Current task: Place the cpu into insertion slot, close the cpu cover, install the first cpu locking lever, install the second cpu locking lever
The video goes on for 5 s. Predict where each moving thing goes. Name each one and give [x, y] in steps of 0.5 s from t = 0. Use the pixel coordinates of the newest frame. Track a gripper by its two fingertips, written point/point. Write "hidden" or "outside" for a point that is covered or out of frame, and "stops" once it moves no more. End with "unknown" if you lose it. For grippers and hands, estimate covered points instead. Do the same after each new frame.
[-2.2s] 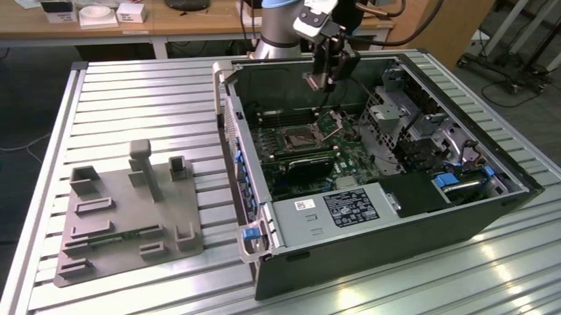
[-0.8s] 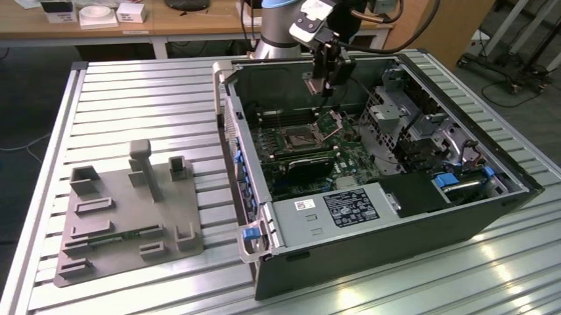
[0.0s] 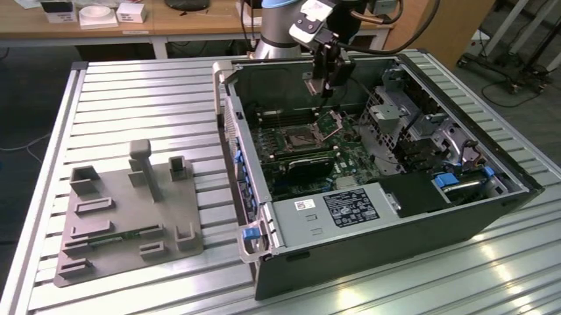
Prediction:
silver cpu chip: [316, 86] [316, 86] [316, 87] [316, 91] [316, 93] [316, 94] [316, 96] stops
gripper: [326, 100]/[318, 85] [326, 100]/[318, 86] [325, 101]/[318, 87] [325, 104]/[317, 90] [324, 107]/[317, 93] [323, 108]/[316, 94] [323, 109]/[316, 94] stops

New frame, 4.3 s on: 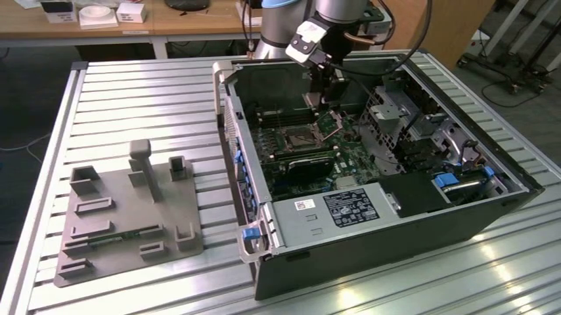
silver cpu chip: [315, 100] [315, 100] [315, 100] [314, 101] [313, 103] [311, 107] [309, 109] [307, 112] [305, 114] stops
gripper: [322, 113]/[315, 98] [322, 113]/[315, 98] [322, 113]/[315, 98] [322, 113]/[315, 99] [321, 116]/[314, 102] [319, 119]/[312, 105] [316, 122]/[309, 108] [314, 124]/[307, 110] [311, 127]/[304, 112] stops

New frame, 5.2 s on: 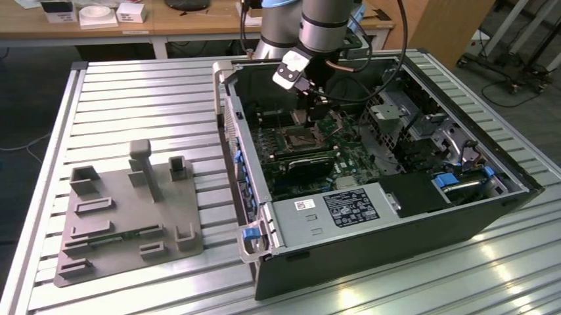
silver cpu chip: [303, 116] [303, 117] [303, 118] [303, 121] [302, 123] [302, 126] stops
gripper: [309, 128]/[303, 114] [309, 128]/[303, 114] [309, 130]/[302, 116] [308, 132]/[301, 118] [307, 135]/[301, 121] stops

